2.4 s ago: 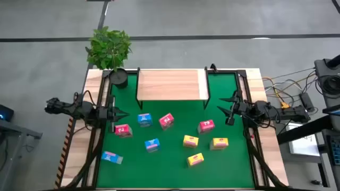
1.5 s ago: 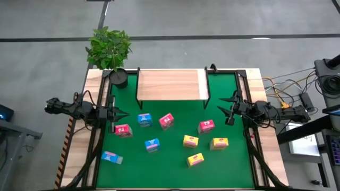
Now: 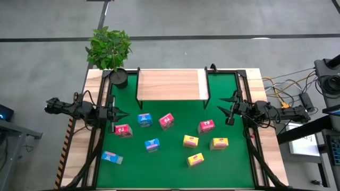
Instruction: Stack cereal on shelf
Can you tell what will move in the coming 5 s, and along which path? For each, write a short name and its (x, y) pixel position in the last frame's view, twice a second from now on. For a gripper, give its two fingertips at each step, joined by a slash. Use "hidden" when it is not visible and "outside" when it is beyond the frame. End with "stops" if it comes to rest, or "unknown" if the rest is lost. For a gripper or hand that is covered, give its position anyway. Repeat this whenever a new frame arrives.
robot's left gripper: (130, 114)/(130, 114) (129, 114)/(129, 114) (108, 99)/(108, 99) (113, 97)/(113, 97) (140, 110)/(140, 110) (145, 121)/(145, 122) (144, 114)/(145, 121) (145, 112)/(146, 120) (144, 113)/(145, 121) (144, 114)/(145, 121) (146, 115)/(146, 120)

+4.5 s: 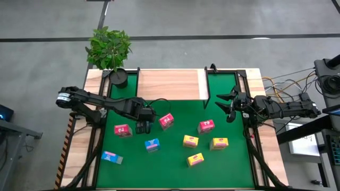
blue cereal box: (145, 120) (147, 120) (154, 112) (162, 90) (156, 75) (152, 71) stops
robot's left gripper: (144, 114)/(145, 121) (146, 115)/(146, 120) (150, 107)/(150, 113) (157, 79)/(157, 85) (151, 68)/(152, 73) (149, 65)/(149, 70) (149, 67)/(149, 72) (150, 64)/(150, 72) (151, 61)/(151, 69) (169, 75)/(169, 84) (174, 98)/(172, 107)

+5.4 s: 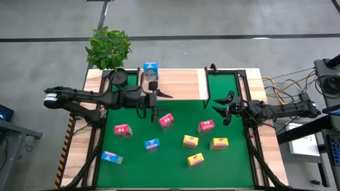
robot's left gripper: (172, 98)/(172, 107) (162, 94)/(163, 103) (156, 90)/(158, 99) (156, 90)/(158, 99) (156, 90)/(158, 99) (150, 87)/(153, 96) (150, 99)/(151, 109) stops
robot's right gripper: (209, 108)/(211, 102) (212, 105)/(213, 100) (214, 106)/(214, 100) (203, 107)/(204, 101) (192, 110)/(193, 104) (187, 112)/(188, 106) (184, 113)/(185, 107) (186, 116)/(187, 110) (186, 117)/(186, 110) (187, 129)/(186, 123) (187, 137)/(187, 131)

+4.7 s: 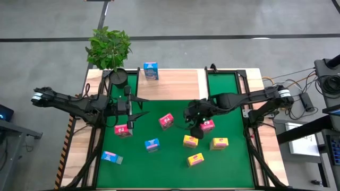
yellow cereal box: (191, 142) hidden hidden hidden hidden hidden hidden (178, 112) (173, 86) (175, 81) (174, 81)
robot's right gripper: (185, 130)/(185, 124) (188, 141)/(188, 134) (190, 146)/(191, 139) (188, 146)/(190, 136) (189, 144)/(191, 135) (189, 144)/(190, 137) (190, 141)/(191, 135) (182, 111)/(183, 105) (176, 86)/(177, 81) (176, 81)/(178, 74) (174, 77)/(177, 69)

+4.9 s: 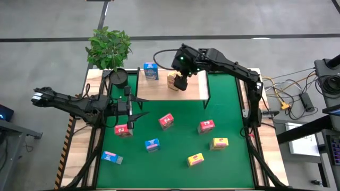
yellow cereal box: (174, 81) (174, 81) (174, 81) (174, 81) (174, 77) (174, 76) (175, 73) (176, 71) (176, 70) (177, 70) (180, 71)
robot's right gripper: (175, 79)/(177, 71) (176, 84)/(177, 79) (175, 98)/(175, 98) (173, 91)/(173, 90) (174, 85)/(175, 85) (172, 83)/(172, 83) (173, 79)/(173, 79) (174, 77)/(174, 77) (178, 79)/(178, 79) (180, 78)/(180, 78) (185, 77)/(185, 77)

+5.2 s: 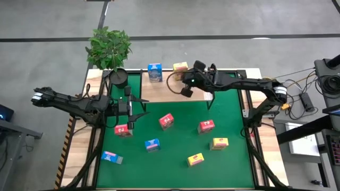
robot's right gripper: (185, 75)/(185, 75) (192, 65)/(192, 65) (187, 70)/(187, 70) (185, 71)/(185, 71) (188, 71)/(188, 71) (186, 93)/(186, 93) (186, 120)/(186, 120) (200, 124)/(200, 123) (208, 128)/(208, 120) (207, 130)/(207, 121) (206, 130)/(205, 122)

